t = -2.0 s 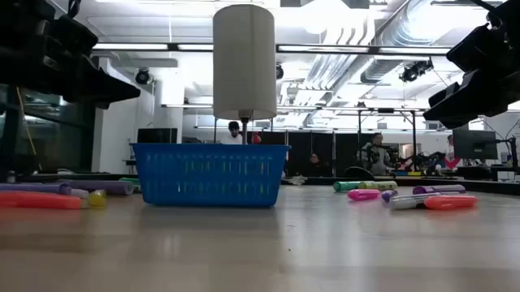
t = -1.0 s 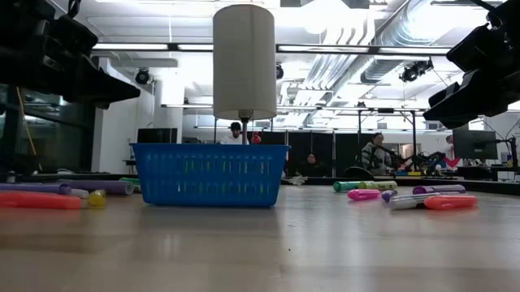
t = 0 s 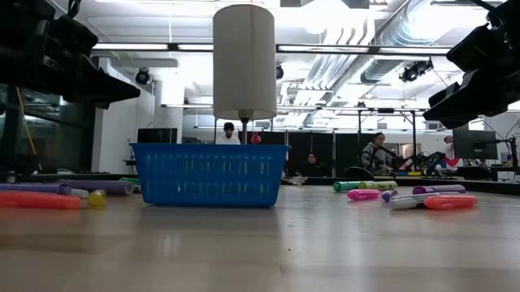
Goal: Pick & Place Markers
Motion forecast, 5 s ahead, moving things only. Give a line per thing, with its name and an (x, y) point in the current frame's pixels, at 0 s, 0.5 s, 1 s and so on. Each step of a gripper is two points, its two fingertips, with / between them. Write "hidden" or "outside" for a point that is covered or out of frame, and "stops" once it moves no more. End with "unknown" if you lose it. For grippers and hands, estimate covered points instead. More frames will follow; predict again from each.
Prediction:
robot's right gripper: (428, 117)/(428, 117) (428, 117)/(428, 117) (428, 117)/(428, 117) (428, 117)/(428, 117) (428, 117)/(428, 117) (428, 117)/(428, 117) (428, 117)/(428, 117) (419, 116)/(419, 116) (385, 76)/(385, 76) (382, 96)/(382, 96) (411, 121)/(411, 121)

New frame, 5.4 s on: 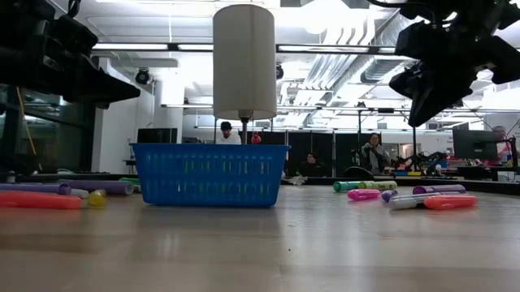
purple marker: (439, 190) (439, 190) (439, 190) (439, 190) (439, 190) (431, 190) (427, 183) (397, 146) (333, 117) (269, 128) (244, 145)
robot's right gripper: (415, 127)/(414, 127) (447, 148)/(436, 149) (469, 166)/(445, 165) (472, 179)/(446, 178) (457, 198)/(434, 197) (447, 201)/(439, 200) (442, 195)/(436, 194) (407, 146)/(404, 147) (335, 122)/(334, 123) (269, 135)/(268, 135) (247, 154)/(247, 152)

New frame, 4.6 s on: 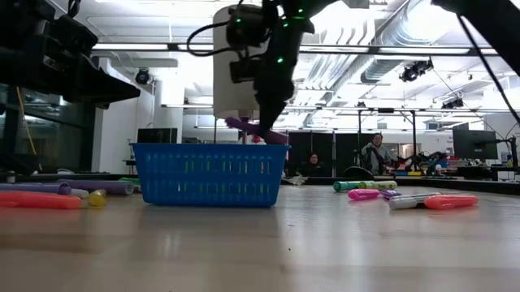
purple marker: (257, 131) (240, 148) hidden hidden hidden hidden hidden hidden hidden hidden hidden
light green marker: (378, 186) (378, 186) (378, 186) (378, 186) (378, 186) (378, 186) (378, 186) (378, 186) (378, 186) (384, 186) (410, 188)
robot's right gripper: (261, 138)/(261, 137) (248, 155)/(248, 154) (248, 156)/(249, 153) (250, 149)/(250, 147) (297, 128)/(292, 132) (326, 127)/(316, 131) (360, 154)/(350, 155) (355, 170)/(346, 168) (351, 184)/(342, 182) (357, 192)/(350, 191) (346, 193)/(343, 193)

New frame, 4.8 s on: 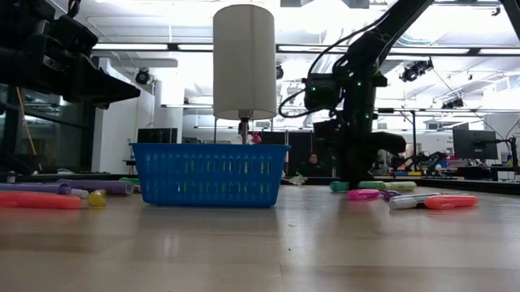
dark green marker: (357, 186) (346, 170) (334, 155) (307, 148) (268, 147) (230, 146) hidden hidden hidden hidden hidden
light green marker: (393, 187) (436, 189) (478, 191) hidden hidden hidden hidden hidden hidden hidden hidden
robot's right gripper: (352, 193)/(349, 192) (346, 194)/(343, 193) (339, 171)/(337, 171) (299, 136)/(297, 136) (257, 136)/(257, 135) (228, 149)/(229, 147) (230, 158)/(231, 155) (232, 149)/(233, 146) (272, 129)/(271, 130) (295, 114)/(292, 118) (332, 105)/(326, 112)

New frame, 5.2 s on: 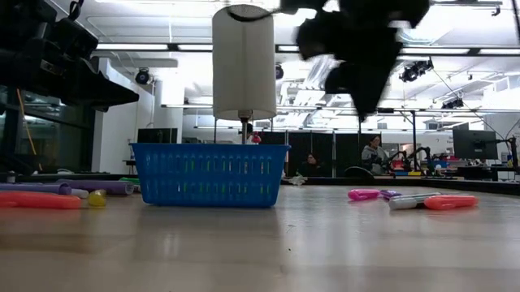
light green marker: hidden hidden hidden hidden hidden hidden hidden hidden (488, 191) (426, 157) (347, 122)
robot's right gripper: (377, 112)/(369, 119) (462, 145)/(473, 146) (493, 166)/(515, 165) outside outside outside outside outside (502, 198)/(510, 198) (439, 168)/(444, 168) (345, 122)/(348, 123)

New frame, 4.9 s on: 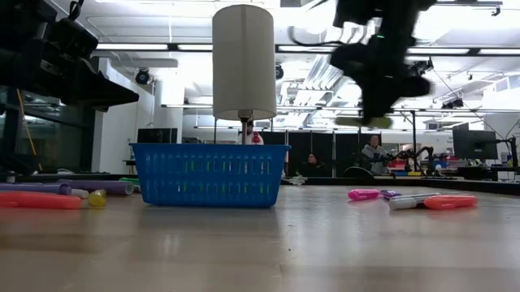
light green marker: (363, 122) (284, 121) (247, 133) hidden hidden hidden hidden hidden hidden hidden hidden
robot's right gripper: (366, 127)/(369, 128) (278, 121)/(279, 122) (254, 143)/(254, 142) (257, 159)/(257, 158) (258, 159)/(258, 156) (264, 141)/(264, 139) (287, 130)/(285, 130) (355, 141)/(347, 141) (370, 160)/(355, 160) (376, 184)/(360, 183) (377, 207)/(360, 206)

